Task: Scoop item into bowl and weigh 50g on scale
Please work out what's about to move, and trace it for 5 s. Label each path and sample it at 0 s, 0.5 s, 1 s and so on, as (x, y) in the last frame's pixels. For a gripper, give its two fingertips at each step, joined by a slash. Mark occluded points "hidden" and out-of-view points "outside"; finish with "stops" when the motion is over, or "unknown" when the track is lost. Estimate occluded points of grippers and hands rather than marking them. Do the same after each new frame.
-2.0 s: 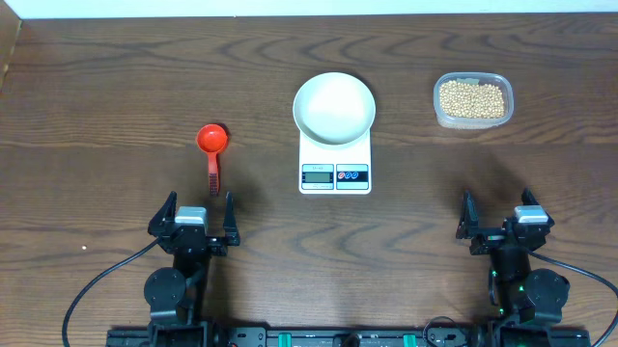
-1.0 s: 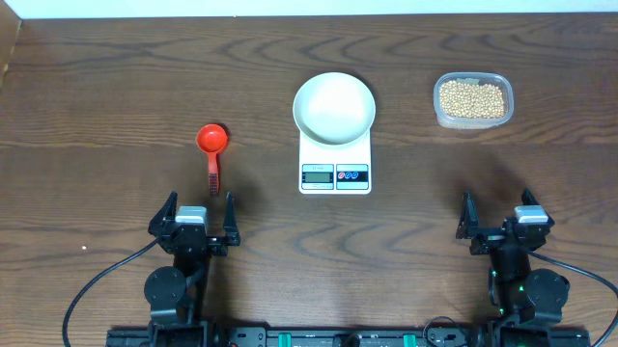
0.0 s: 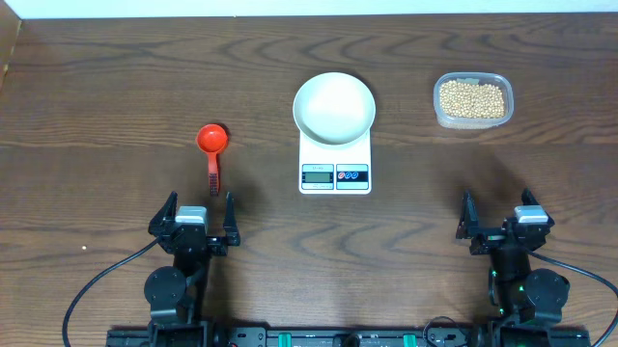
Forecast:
robot's left gripper: (178, 193)/(229, 196) (178, 193)/(229, 196) (178, 193)/(229, 196) (178, 193)/(229, 196) (178, 193)/(229, 196) (178, 193)/(229, 196) (178, 193)/(229, 196) (178, 193)/(229, 196) (173, 156)/(225, 160) (162, 97)/(206, 94) (172, 131)/(211, 125)

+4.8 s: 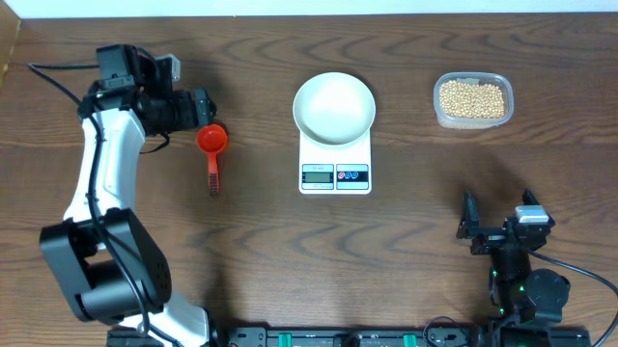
red plastic scoop: (212, 151) (212, 151) (212, 141) (218, 115) (250, 88) (289, 91) (303, 91) (317, 91) (325, 92) (328, 93) (336, 91)
robot's left gripper: (174, 114)/(214, 108) (184, 148)/(209, 142) (195, 141)/(197, 140) (184, 96)/(185, 95) (240, 92)/(241, 91) (275, 96)/(276, 95) (276, 86)/(277, 84) (300, 82)/(301, 80) (307, 105)/(307, 104) (308, 105)/(308, 104) (311, 113)/(314, 103)
robot's right gripper: (467, 193)/(521, 191) (467, 193)/(521, 191) (467, 193)/(521, 191) (467, 193)/(521, 191) (467, 193)/(522, 191) (442, 200)/(495, 177) (431, 124)/(464, 85) (357, 94)/(373, 69) (347, 99)/(354, 92) (345, 102)/(350, 100) (342, 103)/(342, 103)

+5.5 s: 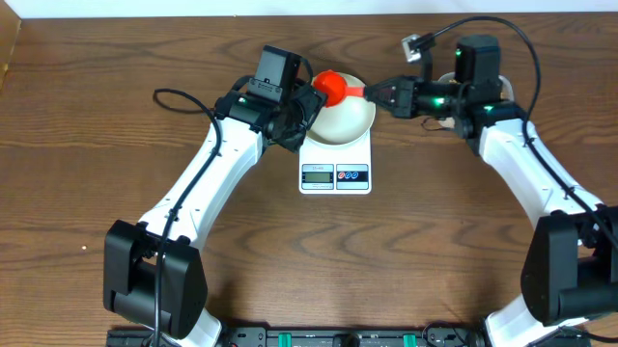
red plastic scoop: (343, 90) (400, 74) (448, 67) (466, 75) (470, 80) (471, 81) (472, 82) stops
robot's left gripper: (302, 128)/(321, 99) (272, 114)/(301, 107) (289, 140)/(293, 140) (320, 155)/(322, 155) (348, 179)/(349, 180) (342, 173)/(343, 173) (339, 168)/(340, 168) (343, 168)/(344, 169) (342, 172)/(343, 172) (345, 155)/(346, 155) (332, 153)/(334, 154)
robot's right gripper: (369, 91)/(369, 91) (422, 76)/(422, 76) (474, 62)/(474, 62) (483, 76)/(483, 76) (486, 80)/(486, 80) (487, 80)/(487, 80) (488, 81)/(488, 81) stops

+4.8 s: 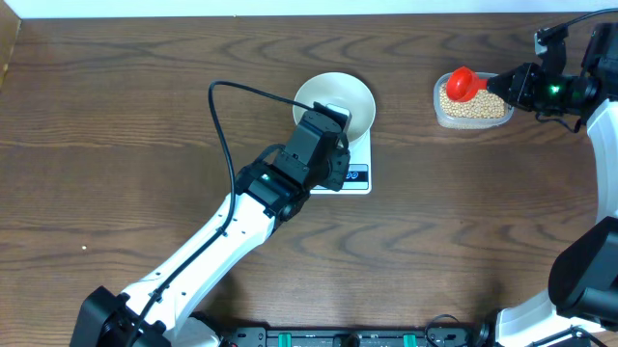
robot's left gripper: (336, 149)/(337, 150) (332, 162)/(334, 163) (339, 167)/(340, 167) (341, 167)/(342, 167) (341, 170)/(342, 171) (342, 169)/(343, 170) (343, 171)/(344, 172) (344, 170)/(345, 171) (345, 166)/(346, 167) (342, 173)/(344, 174) (345, 168)/(346, 169)

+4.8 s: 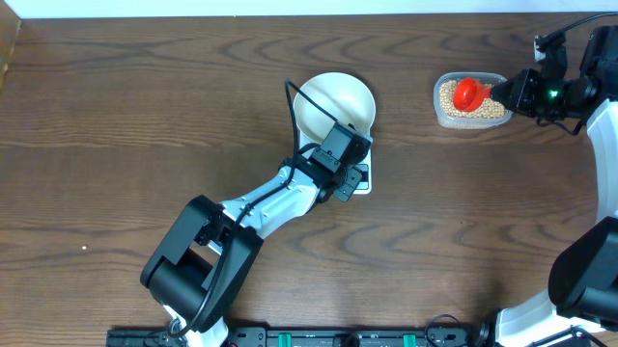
robot's left gripper: (344, 170)/(345, 171) (345, 166)/(346, 167) (342, 170)/(343, 170) (343, 166)/(345, 167) (344, 165)/(345, 166) (344, 171)/(345, 171) (344, 166)/(345, 167) (342, 166)/(343, 167) (344, 172)/(345, 173) (348, 154)/(349, 155) (313, 163)/(315, 164)

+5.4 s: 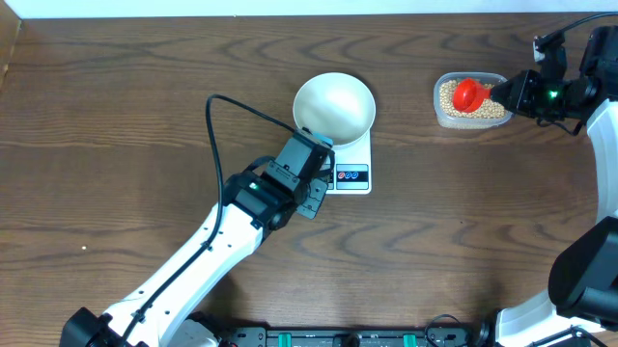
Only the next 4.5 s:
red plastic scoop: (479, 93) (479, 93) (480, 91) (483, 92) (485, 92) (485, 92) (485, 92) (487, 94) (491, 96) (494, 99)
robot's left gripper: (306, 180)/(308, 181) (307, 165)/(310, 166) (305, 177)/(307, 177) (288, 196)/(289, 196) (282, 209)/(284, 209) (276, 199)/(295, 204) (271, 190)/(307, 199) stops
robot's right gripper: (492, 92)/(492, 92) (492, 92)/(492, 92) (493, 89)/(493, 89) (498, 90)/(498, 90) (497, 90)/(497, 90) (497, 90)/(497, 90) (497, 89)/(497, 89) (502, 87)/(502, 87) (517, 70)/(517, 70) (504, 93)/(504, 93)

